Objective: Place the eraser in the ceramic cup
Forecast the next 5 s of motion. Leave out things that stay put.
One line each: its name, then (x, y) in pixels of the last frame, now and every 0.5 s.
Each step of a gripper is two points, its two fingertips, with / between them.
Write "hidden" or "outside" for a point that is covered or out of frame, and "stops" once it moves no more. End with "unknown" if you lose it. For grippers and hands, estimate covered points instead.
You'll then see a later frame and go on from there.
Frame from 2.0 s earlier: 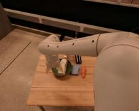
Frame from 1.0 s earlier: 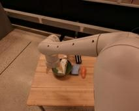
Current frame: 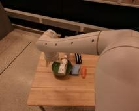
robot's right gripper: (47, 66)/(61, 63) (60, 50)/(74, 47) (65, 50)/(78, 47) (77, 50)/(89, 48) (82, 50)/(94, 48) (82, 49)/(94, 48) (78, 46)/(89, 44) (75, 47)/(85, 46) (74, 47)/(84, 46) (77, 48)/(86, 48) (73, 50)/(82, 49)

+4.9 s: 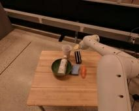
black striped eraser: (78, 57) (78, 57) (78, 57) (78, 57) (79, 56) (83, 51) (80, 43) (71, 38) (68, 40) (66, 39) (65, 40)
robot's right gripper: (74, 49)/(83, 49) (73, 52)/(81, 52) (72, 53)/(81, 53) (74, 55)/(81, 55) (78, 53)/(79, 53) (82, 47)/(83, 47) (79, 37)/(80, 37) (67, 33)/(68, 32) (64, 34)/(65, 34) (62, 33)/(63, 33) (61, 34)/(62, 33)

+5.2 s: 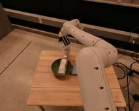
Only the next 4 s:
black striped eraser: (65, 40) (63, 43) (64, 44) (64, 45) (64, 45) (65, 45) (65, 45) (65, 46) (65, 46)
robot's right gripper: (62, 34)/(63, 34) (60, 38)/(60, 37) (60, 39)/(61, 39) (61, 40)/(61, 39) (61, 39)/(62, 39) (60, 40)/(62, 39) (57, 41)/(65, 36) (56, 42)/(66, 36) (55, 42)/(65, 36)

